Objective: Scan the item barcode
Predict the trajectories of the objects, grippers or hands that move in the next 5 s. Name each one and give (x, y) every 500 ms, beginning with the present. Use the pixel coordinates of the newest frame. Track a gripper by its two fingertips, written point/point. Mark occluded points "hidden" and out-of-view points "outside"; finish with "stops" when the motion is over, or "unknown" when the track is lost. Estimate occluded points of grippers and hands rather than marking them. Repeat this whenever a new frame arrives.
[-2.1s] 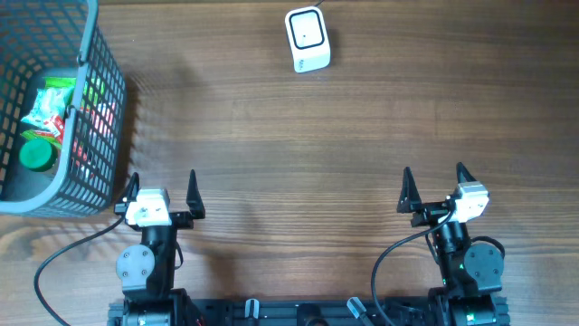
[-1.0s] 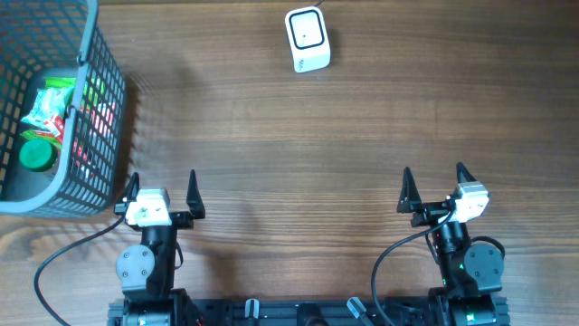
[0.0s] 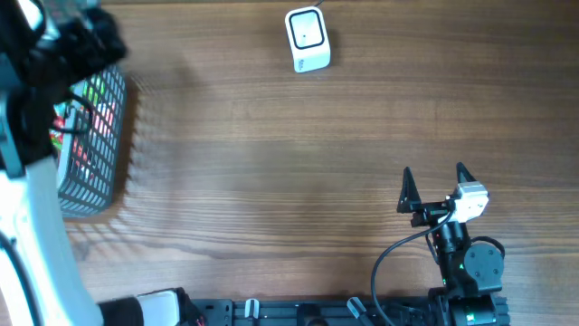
jar with green lid: hidden hidden (39, 157) (39, 157) (41, 157) (42, 158) hidden (227, 107) (301, 137) (310, 146) (313, 150)
robot's left gripper: (47, 52)/(105, 23) outside (9, 167)/(46, 133) (25, 169)/(63, 141) (37, 170)/(66, 149) (12, 147)/(33, 130) (6, 71)/(35, 50) (212, 104)/(240, 96) (287, 137)/(310, 130) (303, 150)/(325, 143) (286, 131)/(330, 122)

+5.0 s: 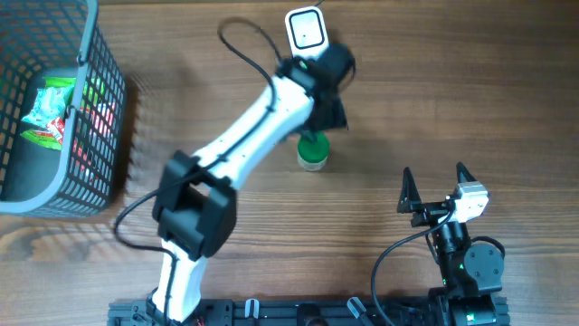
light teal packet: (47, 106) (47, 106) (48, 106) (48, 104) (47, 101) (67, 80) (115, 30) (238, 78) (239, 94) (234, 93) (234, 93)
green snack bag: (61, 113) (61, 113) (61, 113) (61, 112) (59, 112) (83, 100) (146, 68) (252, 105) (256, 134) stops
red stick sachet: (70, 142) (70, 142) (70, 142) (69, 142) (67, 142) (85, 138) (136, 129) (236, 150) (244, 169) stops
robot's left gripper: (286, 131)/(330, 122) (68, 67)/(111, 28) outside/(10, 93) (37, 138)/(64, 104) (60, 130)/(64, 125) (5, 95)/(6, 93) (91, 75)/(93, 73) (237, 120)/(237, 120) (234, 147)/(260, 135) (96, 44)/(139, 11) (28, 108)/(53, 85)

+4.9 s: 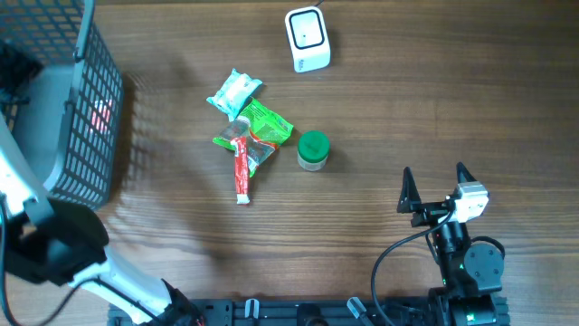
small pink-red pack: (100, 115) (98, 119) (96, 123) (83, 131) (81, 129) (80, 128) (74, 131) (18, 64) (113, 101) (208, 138) (284, 168)
robot's left gripper: (6, 98)/(33, 71) (75, 127)/(99, 109) (87, 126)/(111, 112) (64, 142)/(91, 125) (61, 137)/(85, 119) (79, 123)/(103, 112) (83, 127)/(88, 124) (15, 59)/(15, 59) (226, 108)/(226, 108) (287, 182)/(291, 181) (234, 138)/(275, 130)

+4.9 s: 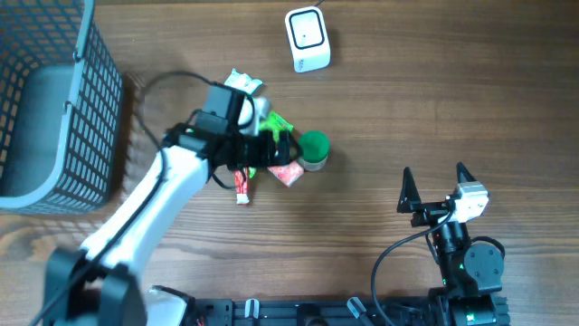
jar with green lid: (313, 150) (313, 150) (313, 150) (313, 150) (313, 150) (315, 150) (320, 149) (324, 148) (317, 124) (296, 66) (276, 7)
robot's left gripper: (262, 155)/(298, 151) (184, 147)/(226, 131) (147, 153)/(187, 129) stops
robot's right gripper: (406, 169)/(455, 164) (401, 171)/(447, 165) (406, 145)/(457, 145) (321, 143)/(355, 137) (295, 148)/(331, 133) (297, 154)/(330, 139) (308, 149)/(341, 139) (306, 147)/(345, 135) (314, 153)/(342, 144) (303, 112)/(332, 102) (265, 15)/(294, 9)

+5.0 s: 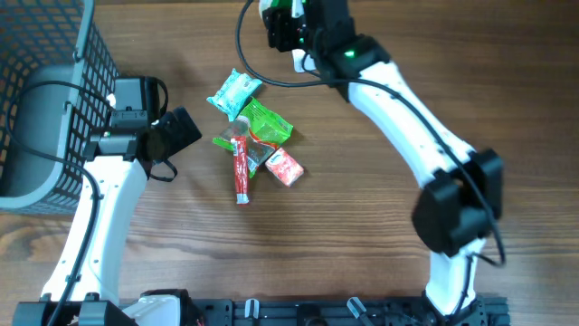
jar with green lid: (276, 7) hidden hidden hidden (429, 152) (430, 156) stops
small pink-red pack: (284, 168) (284, 168) (284, 168) (284, 168) (284, 168) (284, 168) (284, 168) (284, 167) (285, 148) (308, 65) hidden
robot's right gripper: (265, 15)/(294, 9) outside outside (380, 18)/(417, 20) (418, 144)/(447, 151) (413, 147)/(457, 155) (323, 137)/(348, 127) (279, 167)/(299, 153) (290, 159)/(292, 158) (319, 90)/(321, 89) (315, 10)/(318, 9)

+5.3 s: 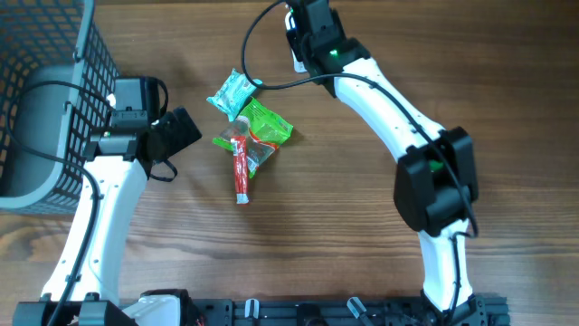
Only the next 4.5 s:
red stick sachet: (241, 170) (241, 170) (241, 170) (241, 170) (241, 170) (240, 170) (231, 173) (216, 179) (218, 178) (267, 168)
small pink-red pack: hidden hidden (390, 128) (389, 139) (389, 150) (388, 158) (388, 158) (388, 158) (388, 158) hidden
robot's right gripper: (312, 24)/(315, 23) (348, 48)/(351, 47) (392, 126)/(395, 125) (360, 146)/(388, 143) (251, 180)/(274, 173) (230, 190)/(253, 184) (242, 186)/(242, 186) (221, 194)/(236, 183) (233, 196)/(235, 194) (261, 189)/(262, 187)

